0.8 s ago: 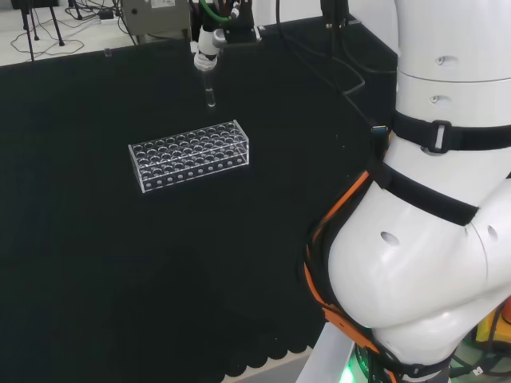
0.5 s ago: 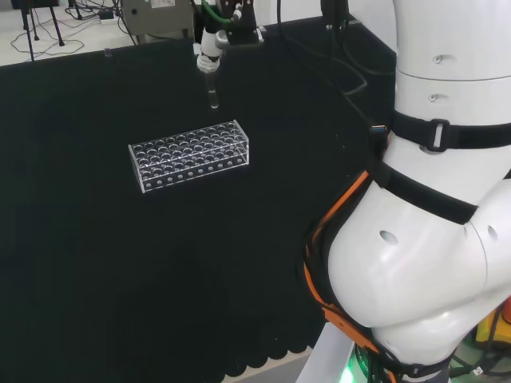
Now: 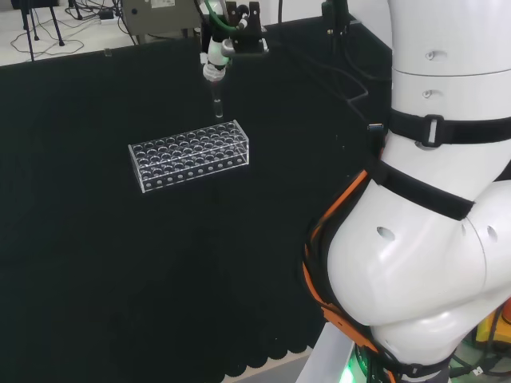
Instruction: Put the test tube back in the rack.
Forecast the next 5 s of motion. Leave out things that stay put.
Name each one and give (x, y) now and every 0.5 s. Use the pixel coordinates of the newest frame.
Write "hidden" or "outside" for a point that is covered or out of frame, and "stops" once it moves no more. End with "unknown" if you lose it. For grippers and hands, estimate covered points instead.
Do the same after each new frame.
clear glass test tube: (216, 91) (216, 96) (217, 101) (218, 104) (217, 103) (218, 104) (220, 108) (222, 111) (222, 113) (222, 115) (222, 122)
robot's hand: (218, 69) (218, 74) (219, 82) (219, 84) (218, 82) (219, 85) (222, 90) (225, 92) (226, 92) (227, 95) (226, 105)

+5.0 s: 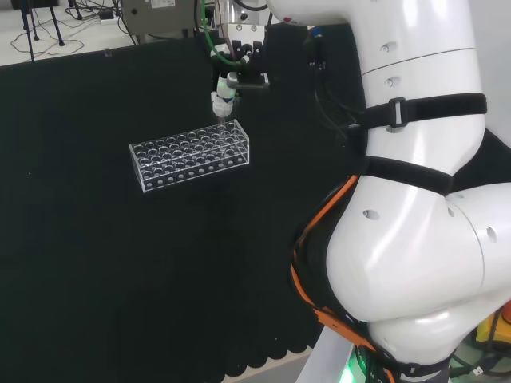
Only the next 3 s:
robot's hand: (226, 105) (223, 111) (217, 105) (210, 98) (206, 66) (210, 28) unknown

